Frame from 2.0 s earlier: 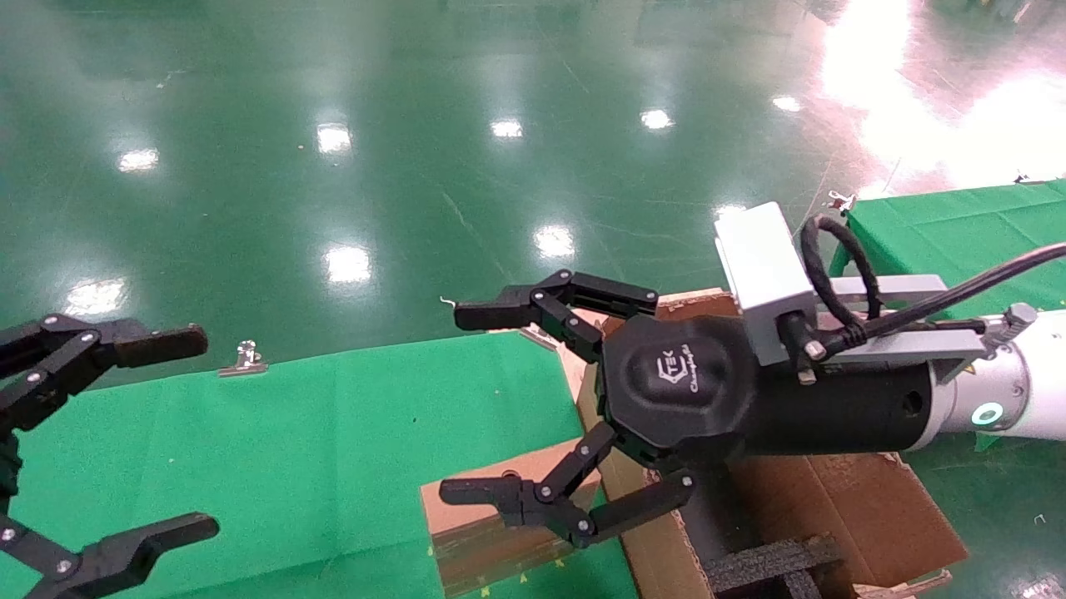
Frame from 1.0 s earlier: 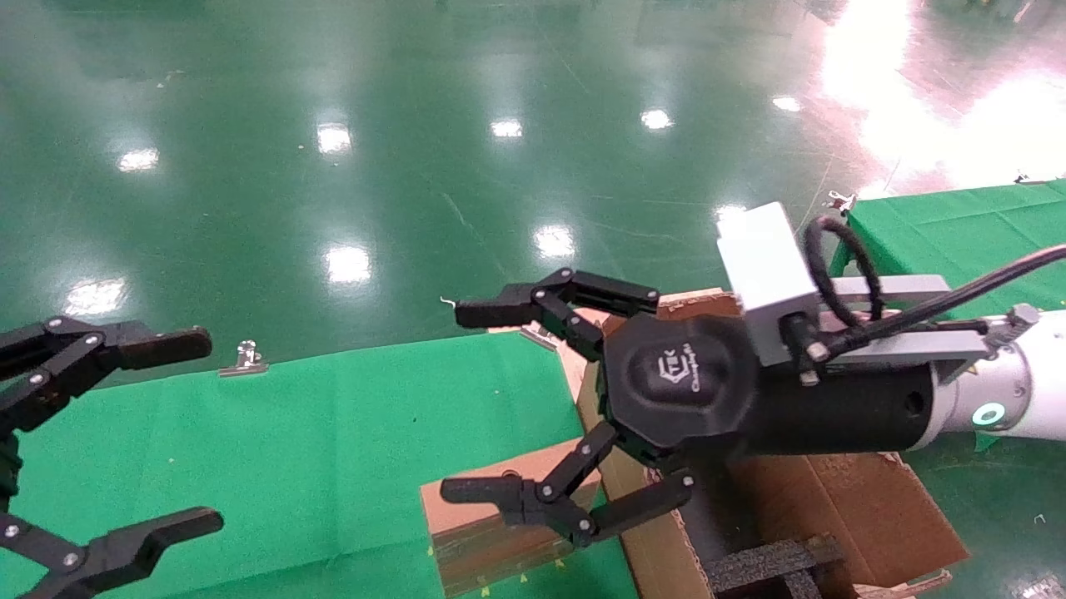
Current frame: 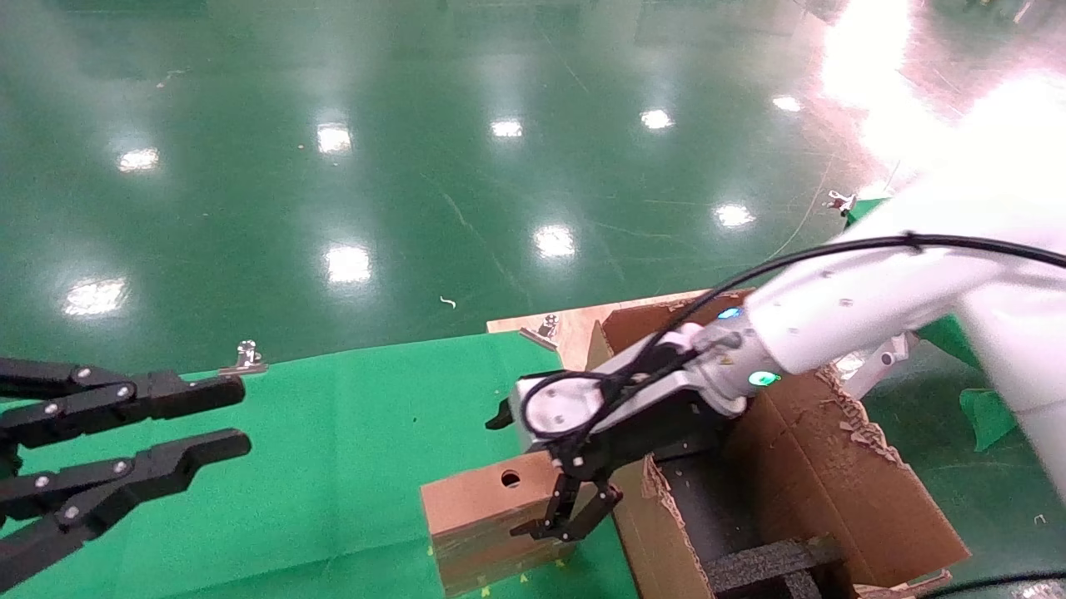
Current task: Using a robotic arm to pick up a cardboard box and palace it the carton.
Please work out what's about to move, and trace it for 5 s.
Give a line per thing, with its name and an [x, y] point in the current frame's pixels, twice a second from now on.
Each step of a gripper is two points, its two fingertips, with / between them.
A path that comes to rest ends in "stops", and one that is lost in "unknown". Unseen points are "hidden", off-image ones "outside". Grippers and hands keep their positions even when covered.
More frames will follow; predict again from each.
small cardboard box: [516, 513] [516, 513] [516, 513] [516, 513] [516, 514] [520, 344] [639, 321] [758, 298] [789, 373] [799, 368] [819, 421]
robot's left gripper: [159, 463]/[153, 394] [163, 435]/[161, 417] [163, 432]/[162, 420] [162, 451]/[157, 403] [146, 493]/[137, 374] [129, 519]/[119, 360] stops
robot's right gripper: [511, 517]/[492, 431] [540, 516]/[508, 444] [545, 519]/[510, 450] [540, 516]/[510, 456] [529, 498]/[513, 464] [533, 361]/[526, 340] [590, 239]/[585, 216] [744, 268]/[742, 246] [813, 349]/[811, 330] [814, 357]/[818, 340] [829, 388]/[843, 382]

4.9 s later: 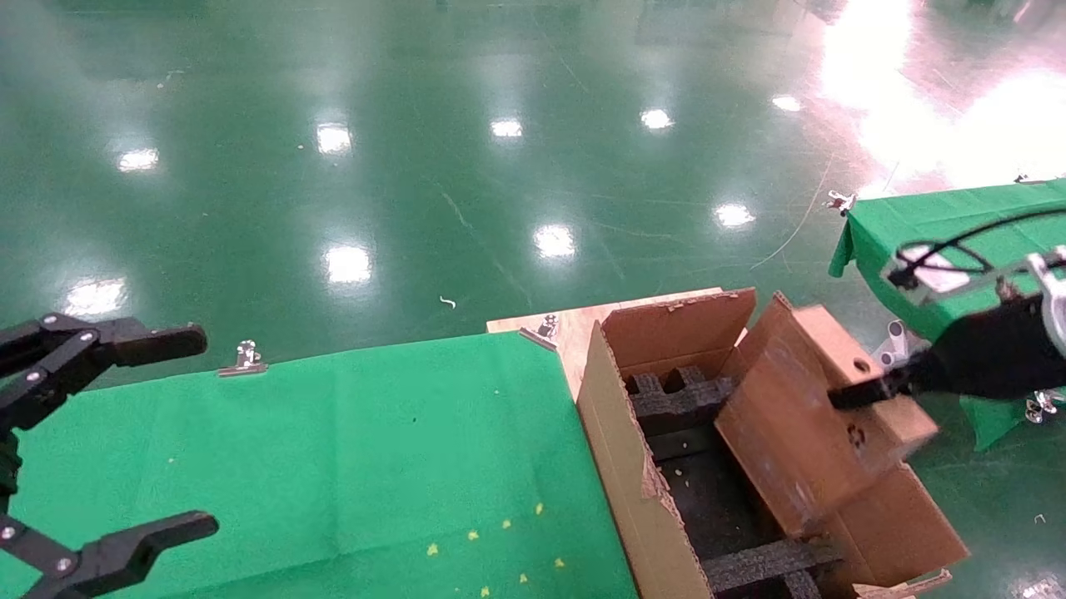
small cardboard box: [821, 419] [811, 426] [833, 419] [816, 432] [797, 445] [785, 453] [781, 459] [776, 466] [771, 475] [767, 485] [763, 492]
robot's right gripper: [826, 381]/[839, 374] [831, 392]/[846, 389] [843, 394]/[859, 390] [829, 410]/[845, 406] [800, 424]/[814, 420] [774, 440]/[786, 436] [766, 456]/[778, 452] [764, 456]/[780, 452] [756, 432]/[788, 423] [703, 322]/[750, 309] [648, 264]/[697, 248]

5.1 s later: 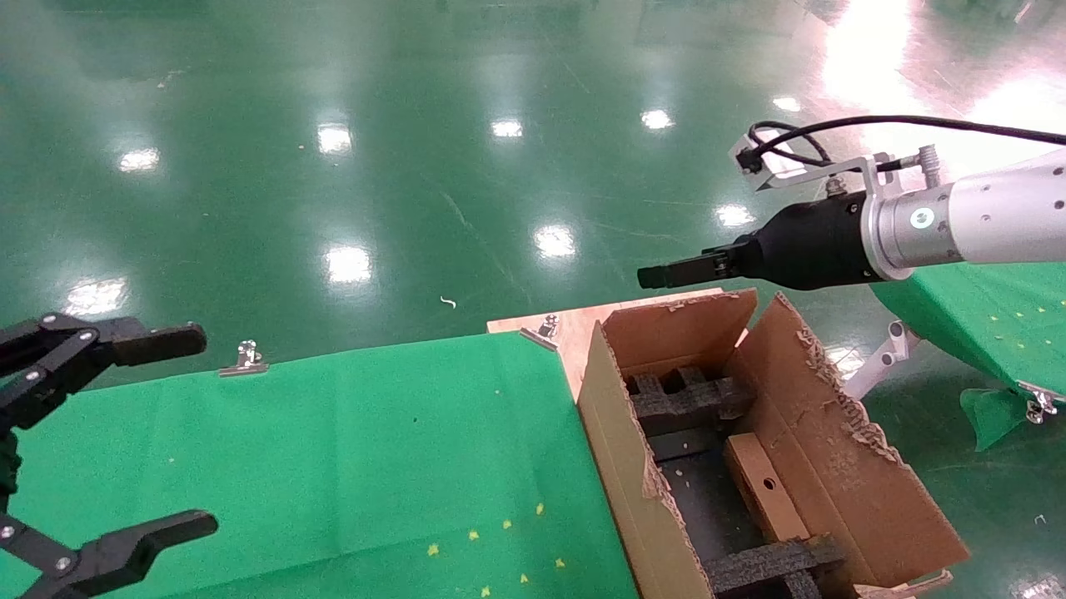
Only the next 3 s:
robot's right gripper: [645, 264]/[695, 248] [603, 294]/[647, 271] [535, 337]/[571, 297] [485, 381]/[511, 312] [463, 433]/[475, 320] [469, 468]/[473, 323] [467, 463]/[472, 323]

